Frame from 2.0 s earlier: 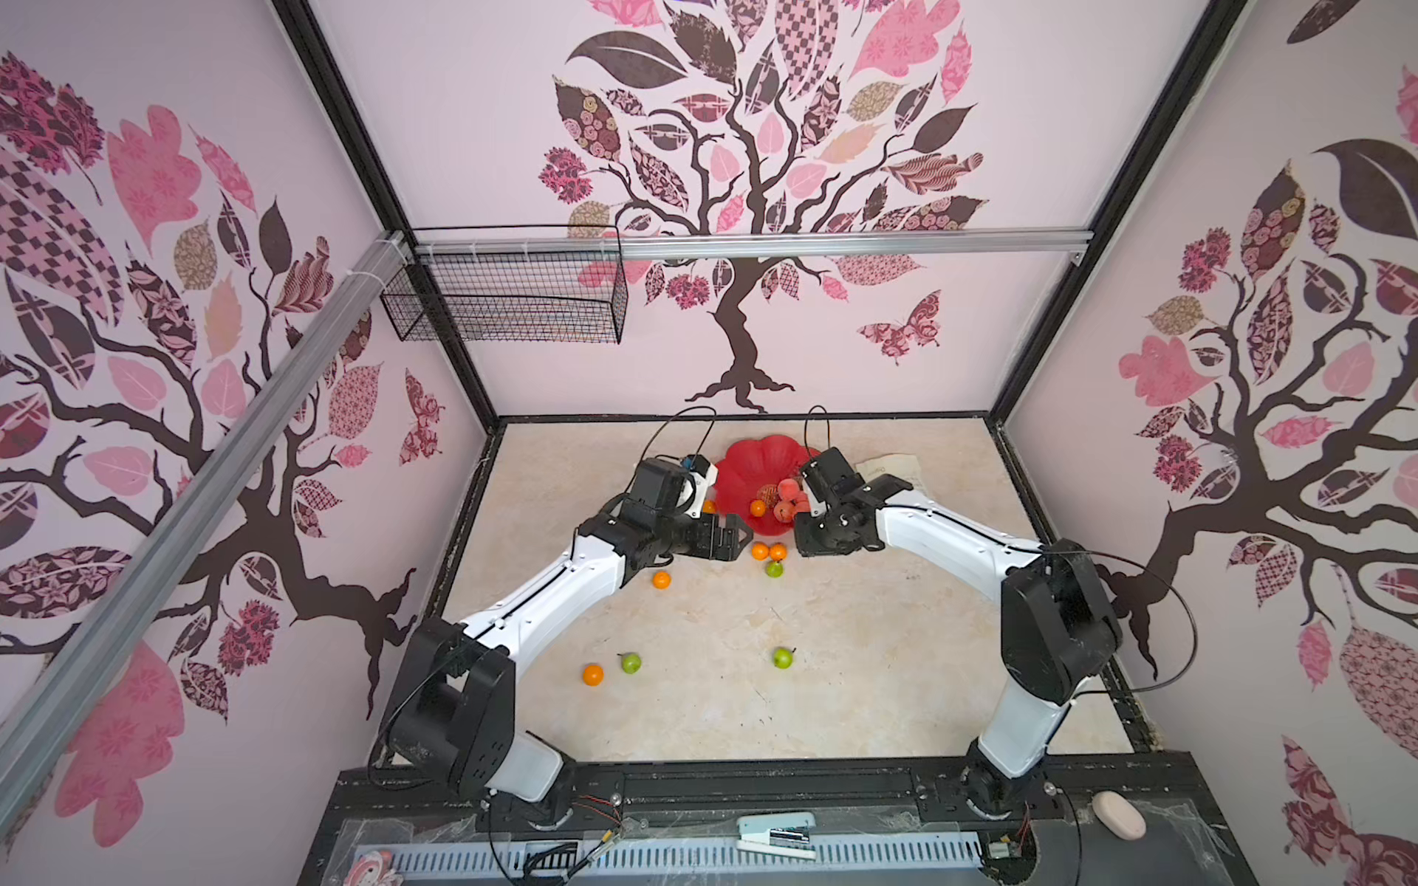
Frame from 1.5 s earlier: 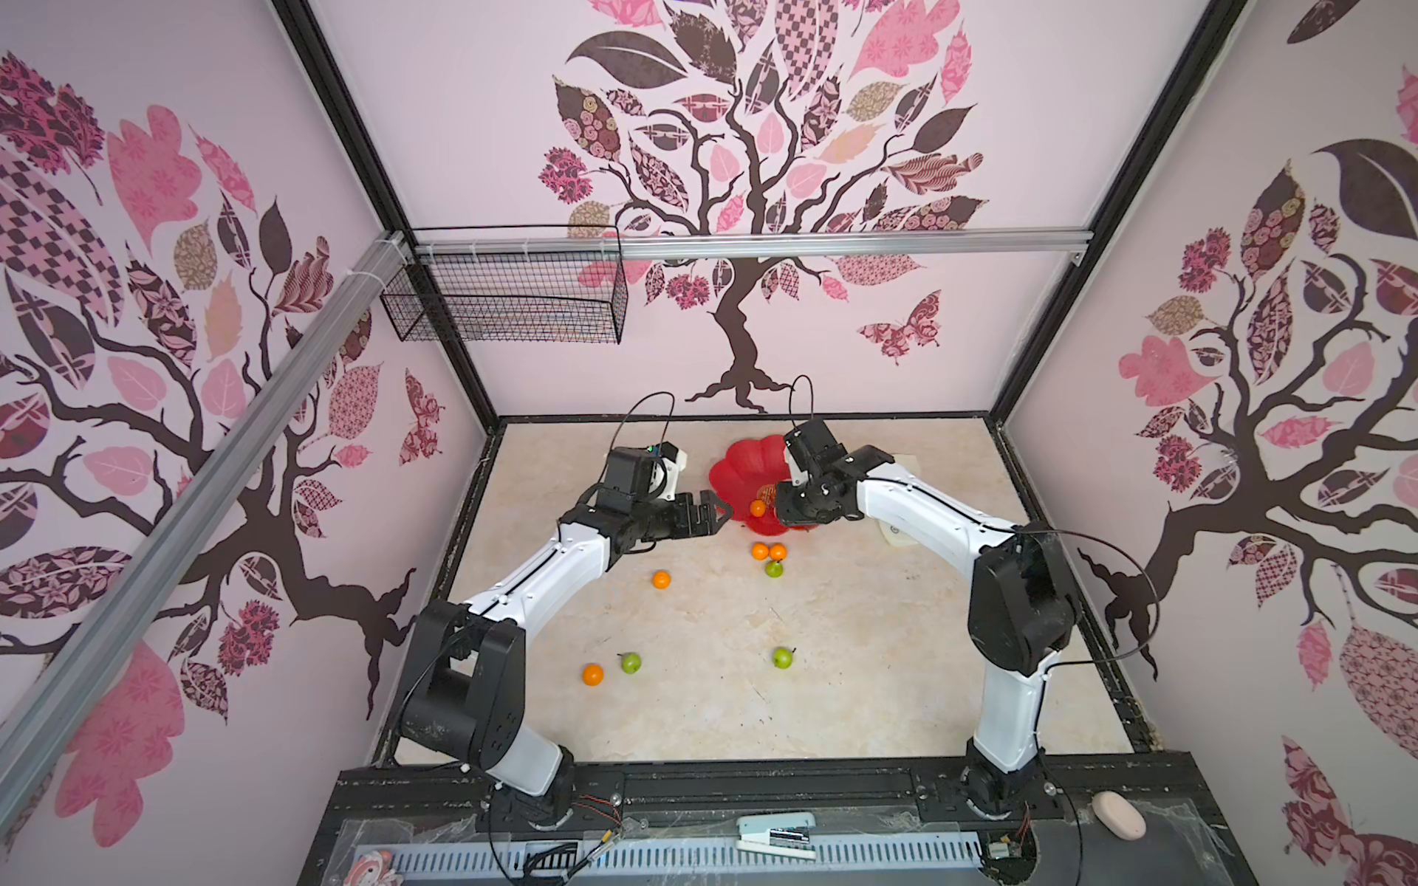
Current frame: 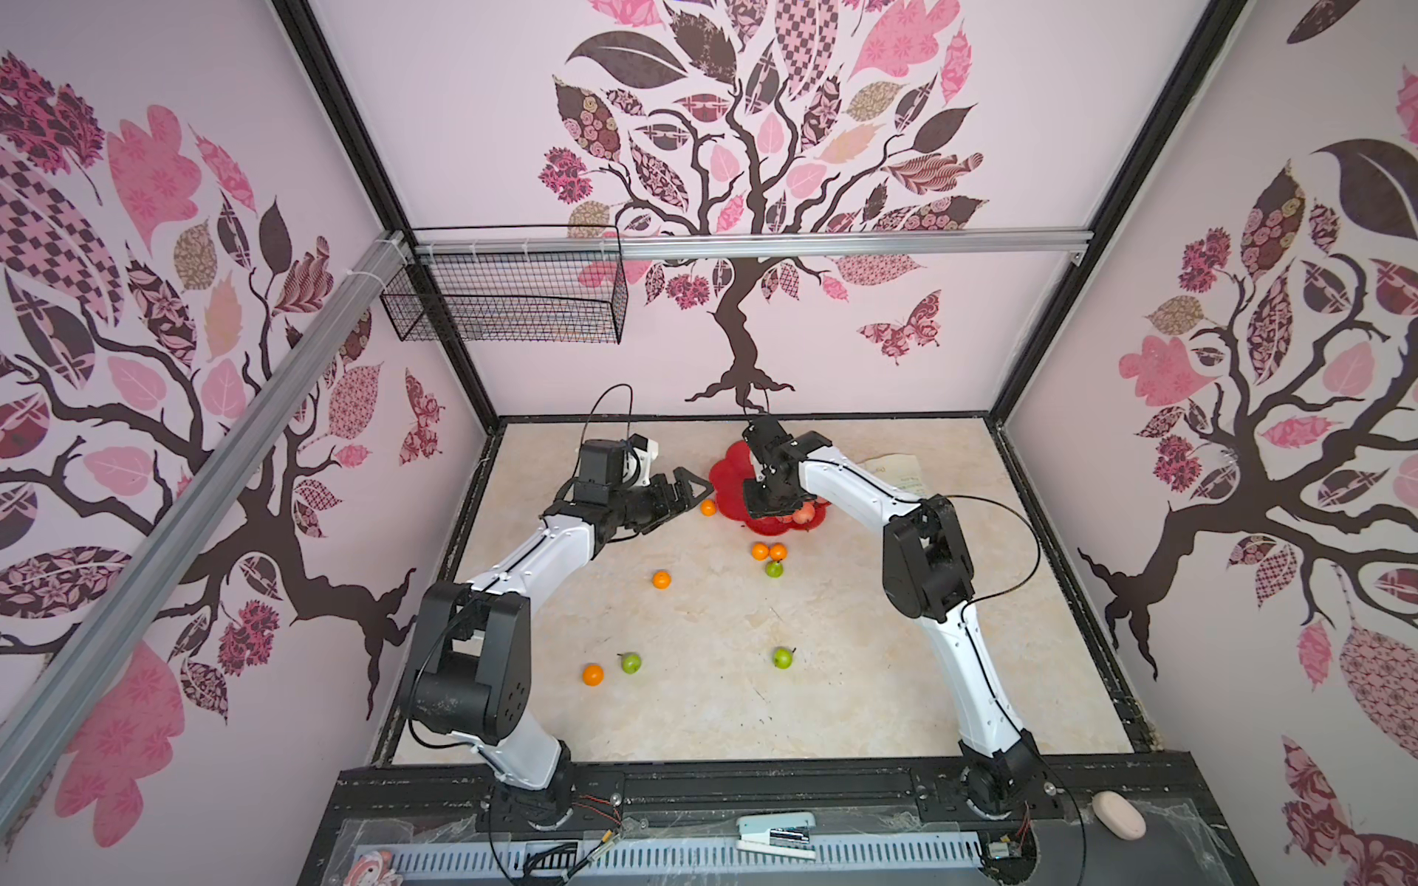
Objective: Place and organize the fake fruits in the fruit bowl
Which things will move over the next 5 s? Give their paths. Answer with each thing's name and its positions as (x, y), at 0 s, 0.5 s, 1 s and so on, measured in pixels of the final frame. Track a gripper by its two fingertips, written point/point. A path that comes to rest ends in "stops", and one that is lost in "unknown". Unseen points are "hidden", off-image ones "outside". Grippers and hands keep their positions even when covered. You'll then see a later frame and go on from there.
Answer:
left gripper: (700, 501)/(711, 485) (702, 501)/(713, 485) (721, 518)/(731, 501) (740, 541)/(749, 524) (744, 550)/(753, 533) (744, 552)/(753, 534) (744, 552)/(753, 534) (744, 552)/(754, 534) (744, 552)/(756, 534) (736, 540)/(746, 524) (726, 527)/(734, 511)
right gripper: (749, 509)/(749, 490) (752, 509)/(752, 488) (771, 525)/(771, 505) (783, 548)/(782, 528) (779, 555)/(777, 535) (773, 555)/(771, 535) (773, 558)/(771, 538) (774, 557)/(772, 539) (776, 556)/(773, 540) (778, 541)/(776, 526) (775, 525)/(774, 509)

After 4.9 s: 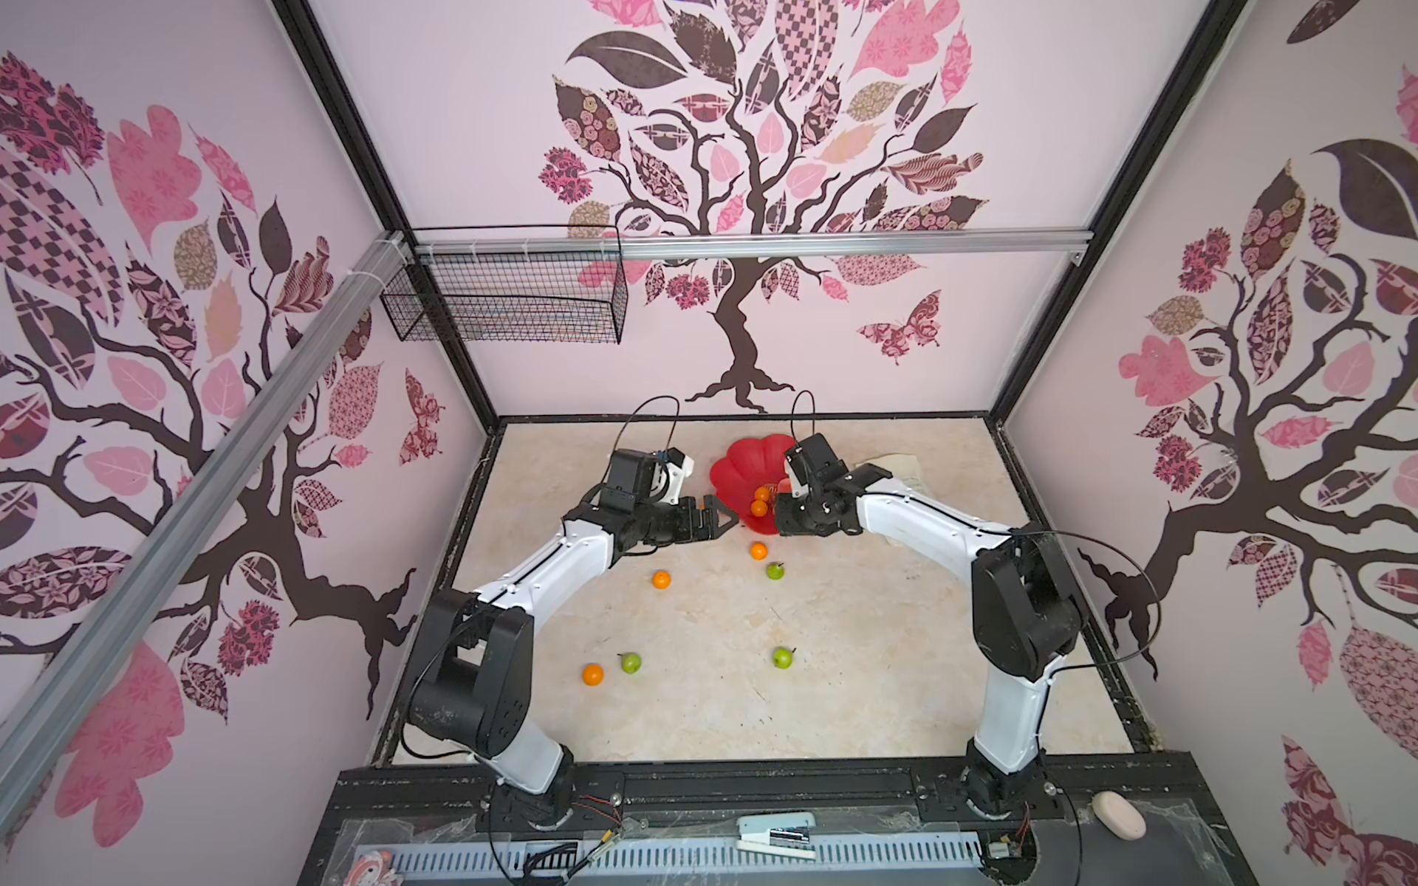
left gripper: (729, 532)/(738, 516) (719, 512)/(726, 494) (723, 506)/(732, 488) (726, 511)/(736, 493) (724, 516)/(736, 501) (736, 545)/(744, 527) (723, 567)/(732, 548) stops
right gripper: (780, 529)/(778, 514) (760, 512)/(760, 496) (753, 512)/(753, 496) (751, 514)/(751, 496) (751, 516)/(751, 494) (778, 525)/(776, 505) (776, 553)/(773, 534) (766, 552)/(762, 534) (757, 552)/(753, 535) stops

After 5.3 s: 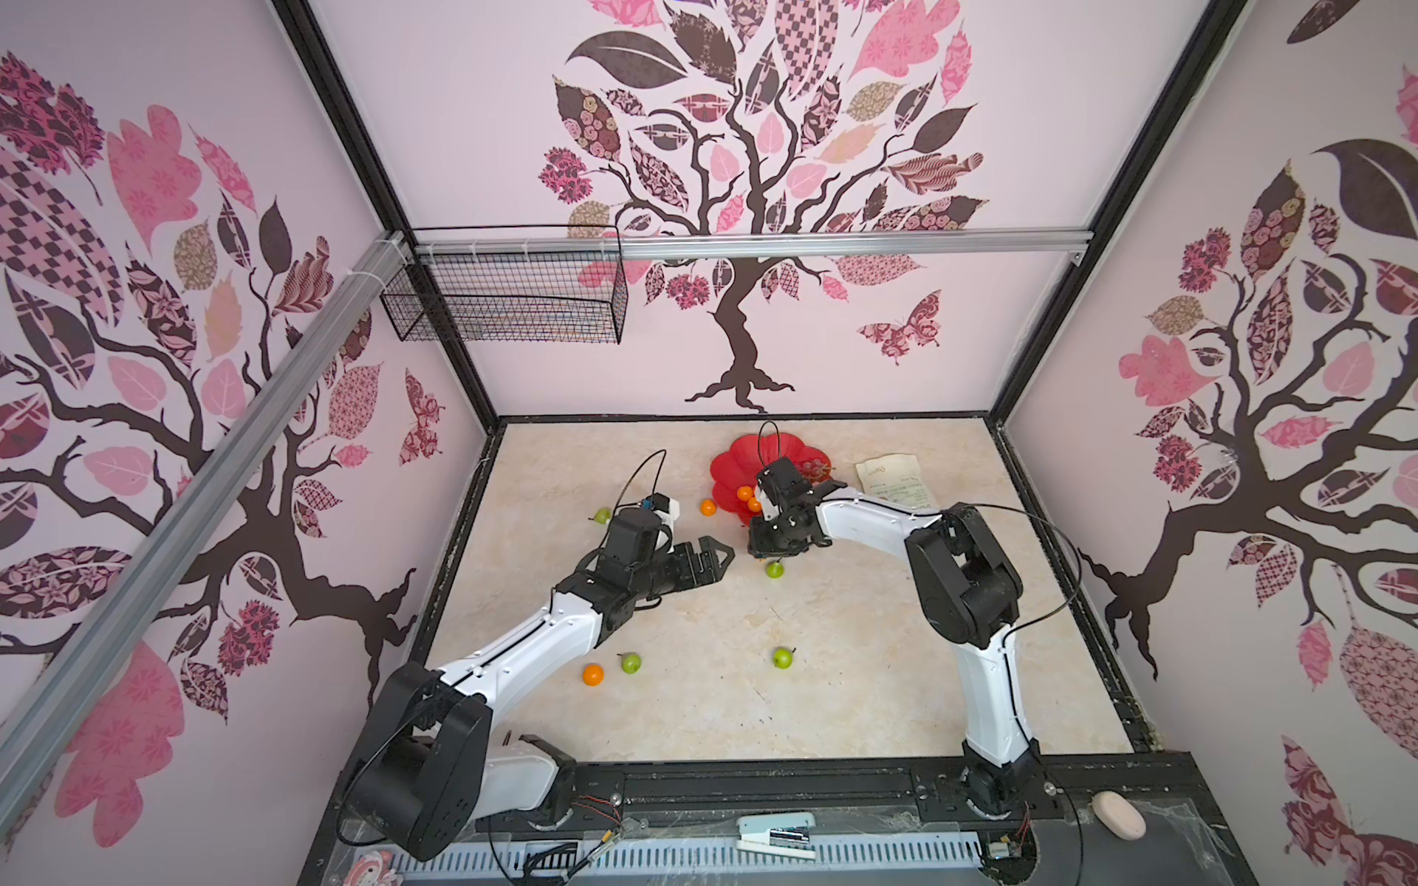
left gripper: (724, 571)/(736, 552) (726, 571)/(736, 552) (729, 563)/(738, 543) (729, 534)/(736, 514) (722, 527)/(731, 507) (722, 527)/(731, 509) (722, 527)/(731, 509) (701, 521)/(709, 502) (674, 512)/(681, 493) (658, 506)/(665, 487) (659, 505)/(666, 487)
right gripper: (753, 554)/(749, 538) (759, 556)/(754, 540) (764, 538)/(760, 523) (753, 509)/(751, 494) (749, 505)/(747, 490) (740, 496)/(738, 480) (736, 499)/(734, 480) (724, 493)/(721, 473) (709, 484)/(705, 464) (698, 492)/(692, 472) (694, 513)/(687, 494)

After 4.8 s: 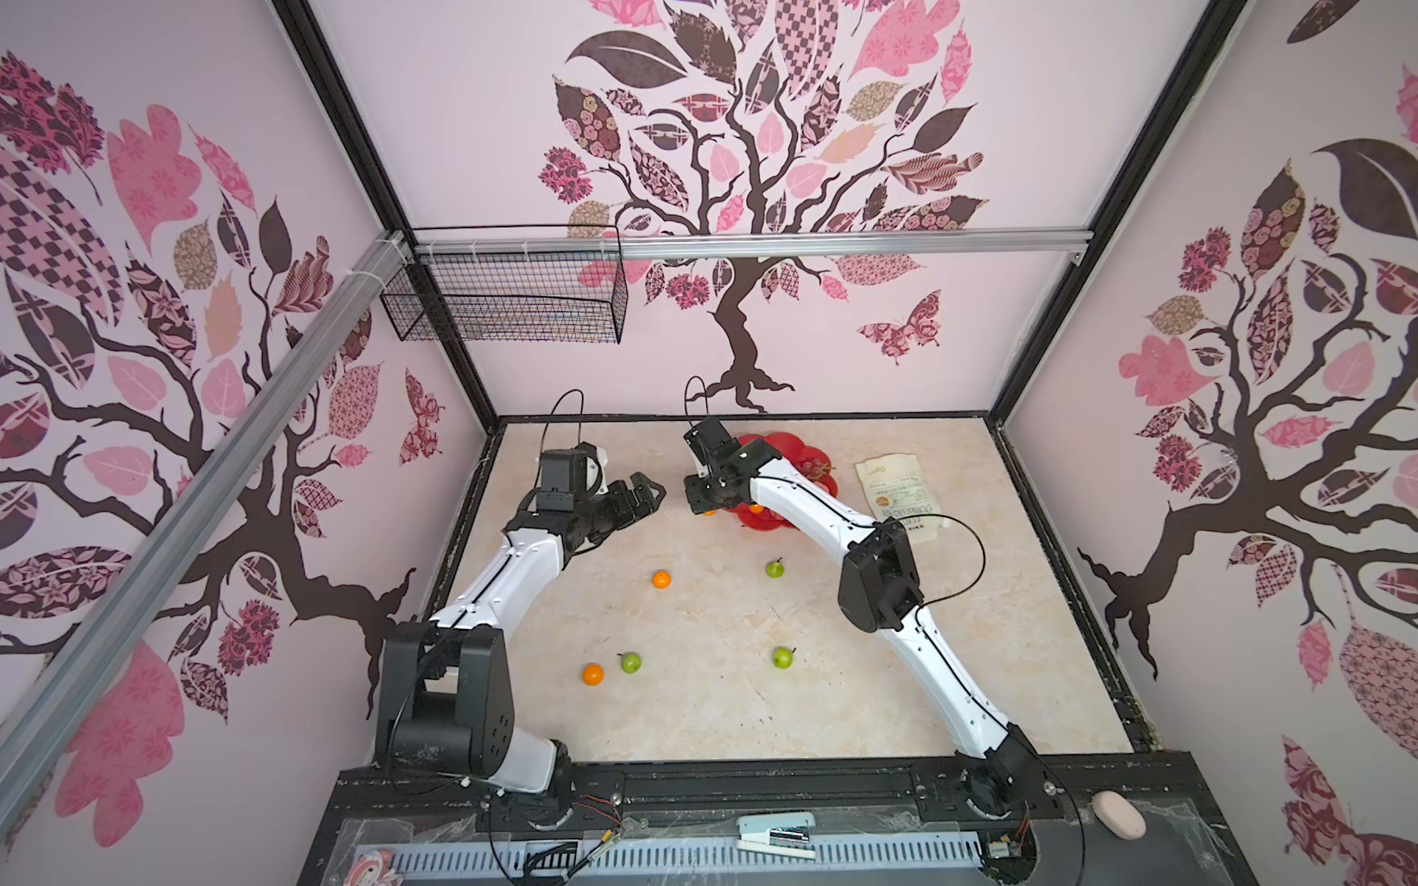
left gripper: (658, 505)/(665, 487) (660, 505)/(667, 487) (660, 507)/(669, 489) (662, 507)/(669, 490) (662, 507)/(671, 490) (664, 506)/(672, 488) (665, 504)/(673, 485) (667, 503)/(674, 483) (694, 512)/(703, 493) (716, 518)/(726, 500) (724, 522)/(736, 504)
right gripper: (694, 512)/(687, 492) (694, 516)/(687, 496) (697, 523)/(689, 505) (700, 523)/(691, 507) (702, 519)/(693, 504) (705, 515)/(697, 499) (708, 510)/(701, 494) (711, 505)/(705, 490) (732, 506)/(728, 488) (749, 507)/(746, 489) (756, 509)/(753, 491)

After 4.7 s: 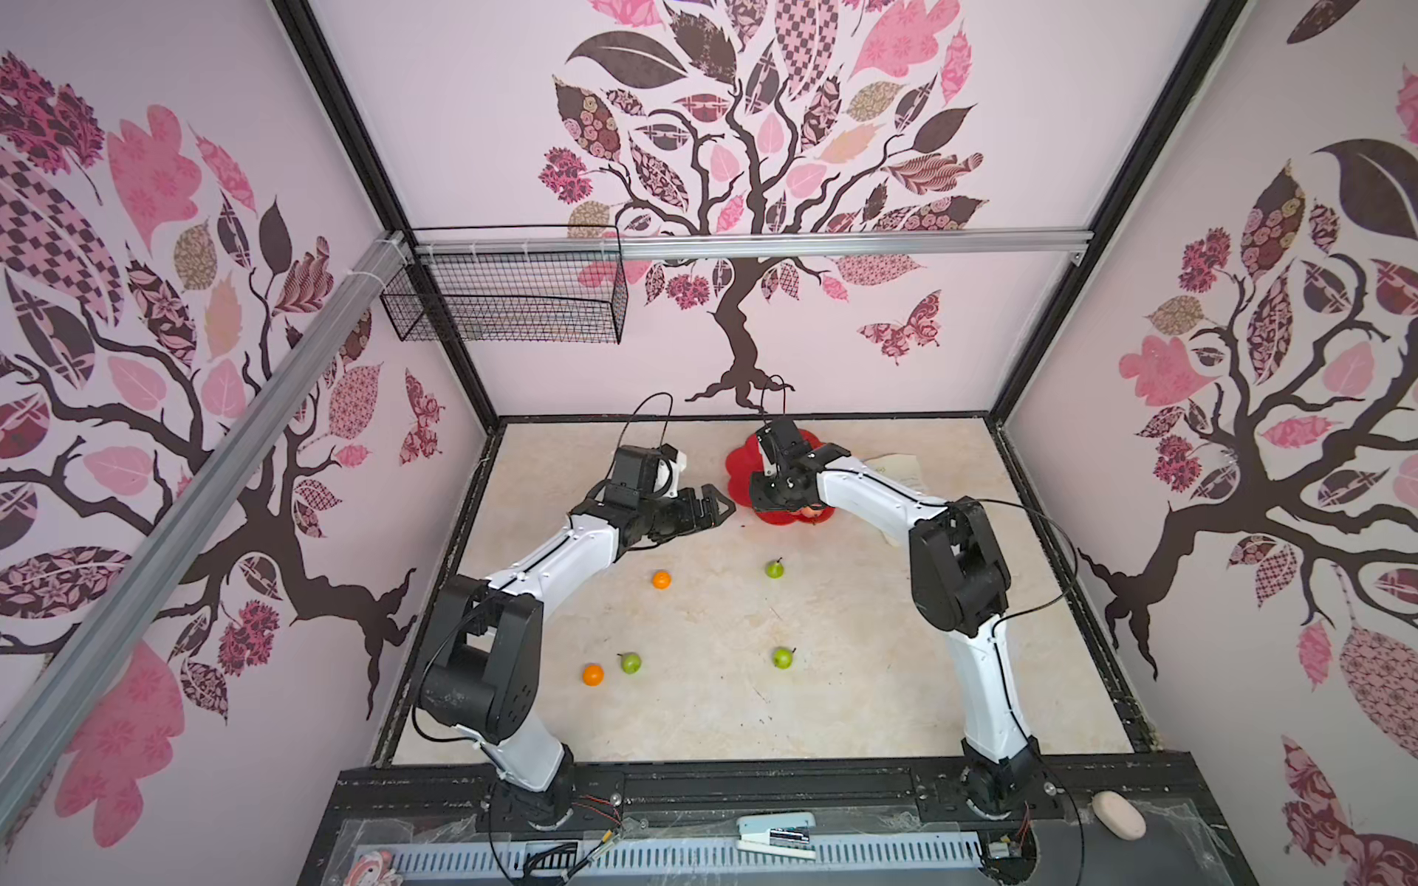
left gripper: (724, 521)/(736, 503) (724, 522)/(736, 505) (706, 528)/(714, 509) (660, 549)/(661, 526) (611, 574)/(609, 549) (599, 576)/(599, 552) (598, 576)/(598, 552) (600, 576)/(600, 552) (609, 571)/(614, 549) (658, 565)/(665, 545) (680, 532)/(688, 513)
right gripper: (756, 507)/(753, 490) (756, 511)/(753, 491) (758, 510)/(756, 490) (725, 536)/(719, 516) (671, 574)/(662, 554) (659, 587)/(648, 569) (654, 589)/(645, 573) (656, 589)/(647, 574) (665, 596)/(656, 580) (709, 556)/(702, 540) (726, 527)/(721, 512)

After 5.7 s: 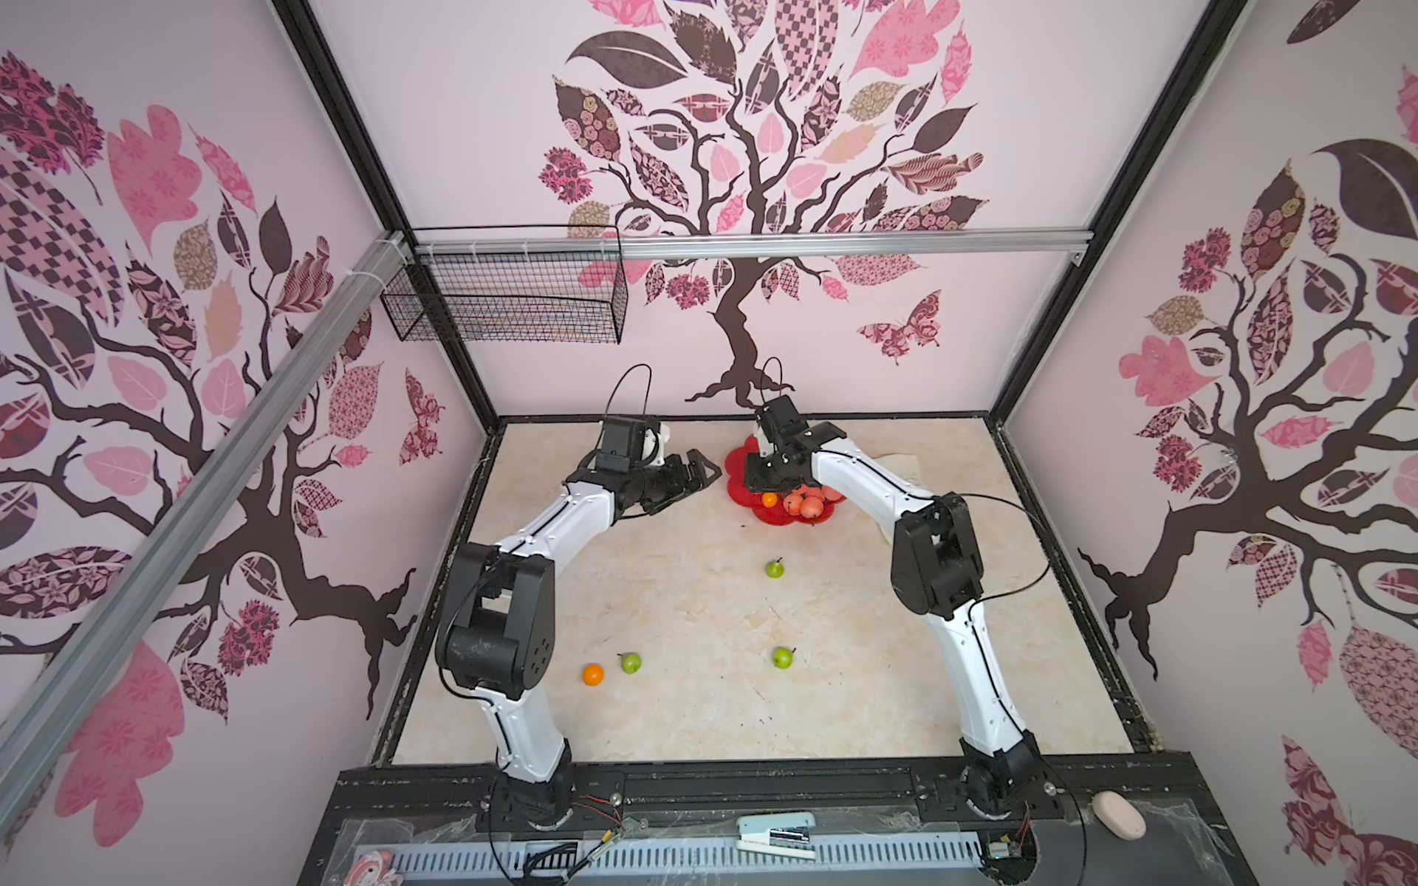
left gripper: (711, 485)/(720, 467) (718, 490)/(727, 472) (718, 490)/(727, 472) (709, 487)/(718, 467) (665, 549)/(667, 527) (596, 577)/(591, 552) (564, 587)/(554, 563) (556, 587)/(545, 562) stops
right gripper: (749, 487)/(747, 472) (749, 496)/(747, 478) (753, 501)/(751, 478) (762, 509)/(760, 490) (738, 569)/(733, 549) (667, 613)/(656, 593) (612, 660)/(597, 640) (594, 682)/(579, 662) stops

